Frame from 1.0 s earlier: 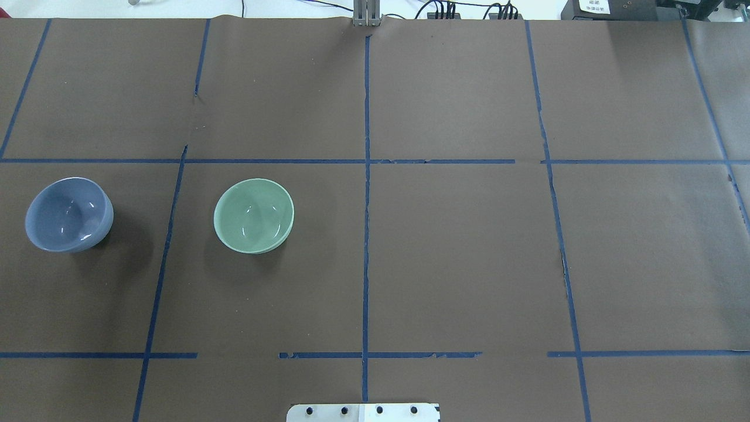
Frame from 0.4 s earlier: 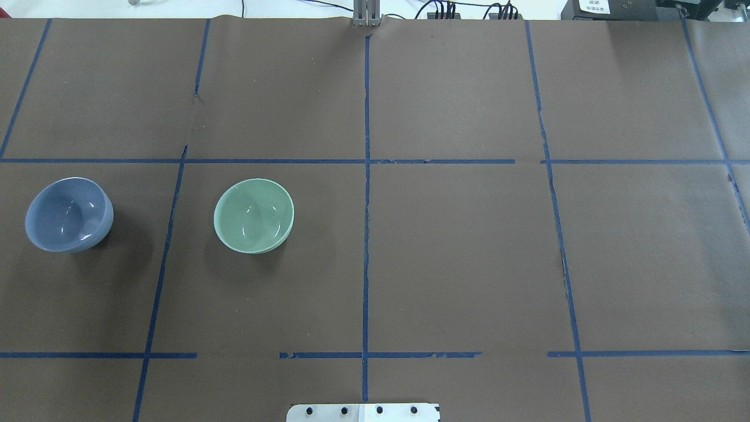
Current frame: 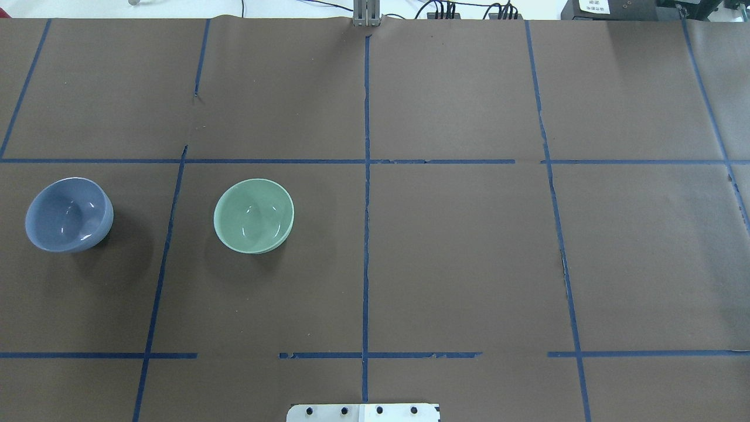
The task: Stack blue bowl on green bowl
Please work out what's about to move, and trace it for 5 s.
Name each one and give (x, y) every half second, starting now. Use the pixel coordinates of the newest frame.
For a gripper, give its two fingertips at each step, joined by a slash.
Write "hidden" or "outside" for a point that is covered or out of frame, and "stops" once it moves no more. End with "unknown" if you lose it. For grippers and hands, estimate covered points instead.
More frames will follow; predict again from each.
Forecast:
blue bowl: (69, 215) (69, 215) (69, 215) (69, 215) (68, 216) (61, 228) (38, 195) (16, 105) (113, 131) (182, 161) (234, 185)
black robot gripper: outside (32, 175)/(0, 188) (40, 190)/(7, 201) (50, 208)/(14, 216) (56, 224)/(21, 230) (33, 230)/(23, 232) (6, 210)/(0, 212) outside (84, 148)/(75, 150) (149, 176)/(140, 178) (205, 200)/(197, 203)

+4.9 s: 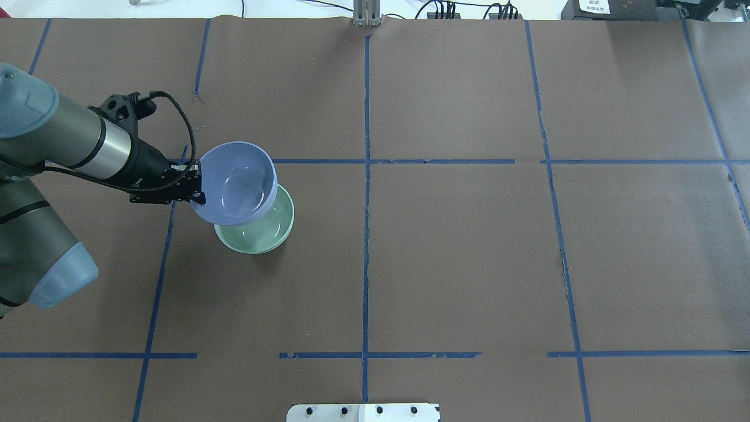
blue bowl: (233, 184) (237, 188) (246, 202) (253, 213) stops
black robot gripper: (204, 199)/(196, 202) (208, 203)/(200, 206) (220, 211)/(197, 217) (230, 212)/(191, 224) (217, 189)/(171, 205) (119, 146)/(79, 160) (34, 108)/(0, 122) outside outside outside outside

